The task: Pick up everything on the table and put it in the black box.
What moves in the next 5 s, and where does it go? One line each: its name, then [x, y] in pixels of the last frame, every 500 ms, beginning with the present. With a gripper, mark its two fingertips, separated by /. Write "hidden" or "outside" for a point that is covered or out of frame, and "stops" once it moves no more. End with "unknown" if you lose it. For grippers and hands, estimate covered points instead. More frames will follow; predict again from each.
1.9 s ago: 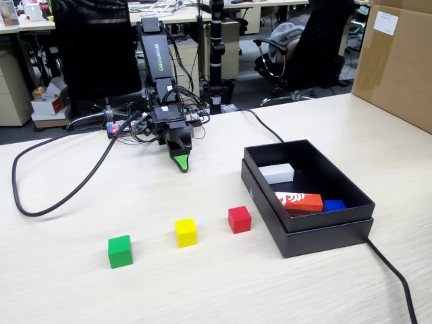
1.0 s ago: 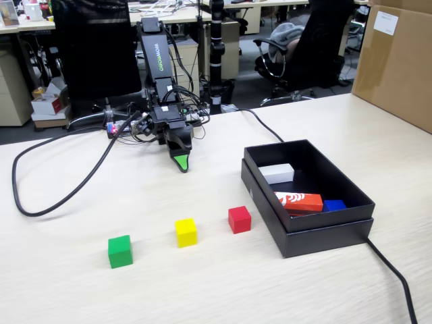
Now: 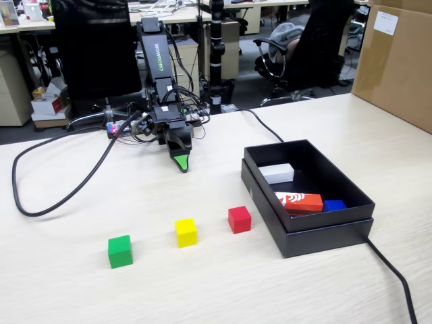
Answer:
black robot gripper: [184, 171]/[188, 150] [184, 171]/[188, 150] [184, 171]/[188, 150] [184, 171]/[188, 150] [184, 171]/[188, 150] [184, 171]/[188, 150] [184, 171]/[188, 150] [184, 171]/[188, 150] [184, 171]/[188, 150] [193, 169]/[200, 146] [197, 168]/[206, 148]

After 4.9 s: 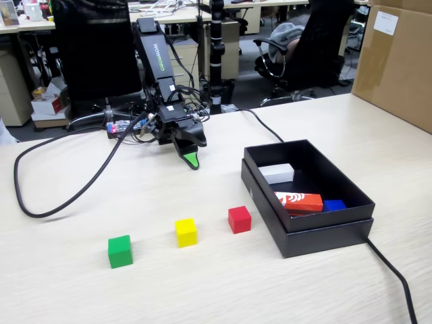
red cube: [240, 220] [240, 220] [240, 220] [240, 220] [239, 220] [235, 205] [237, 170] [265, 142] [280, 178] [283, 185] [283, 186]
black robot gripper: [196, 169]/[203, 146] [204, 165]/[217, 157] [219, 187]/[235, 191] [230, 208]/[251, 217] [234, 216]/[248, 227] [231, 203]/[239, 216] [232, 171]/[242, 181] [258, 145]/[274, 151] [269, 171]/[287, 180] [267, 152]/[289, 151] [231, 148]/[251, 144]

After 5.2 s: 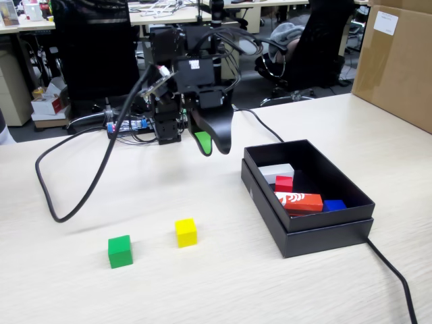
yellow cube: [186, 233] [186, 233] [186, 233] [186, 233] [186, 230] [222, 141] [280, 134] [284, 169] [277, 165] stops
black robot gripper: [208, 155]/[225, 153] [182, 204]/[186, 213] [179, 223]/[182, 240] [184, 230]/[190, 250] [184, 229]/[186, 244] [215, 144]/[229, 152] [273, 138]/[290, 142] [274, 160]/[293, 167] [238, 124]/[252, 116] [159, 189]/[160, 194] [123, 226]/[117, 241]

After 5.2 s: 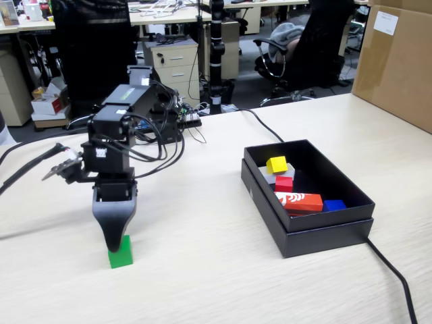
green cube: [120, 251] [120, 251] [121, 246] [150, 231] [199, 211] [247, 191] [267, 184] stops
black robot gripper: [120, 234]/[113, 251] [121, 240]/[115, 260] [122, 241]/[119, 258] [151, 226]/[153, 239] [199, 202]/[209, 213] [247, 178]/[265, 187] [250, 169]/[267, 171] [222, 170]/[233, 164] [194, 172]/[199, 156] [182, 172]/[184, 152] [180, 172]/[181, 151]

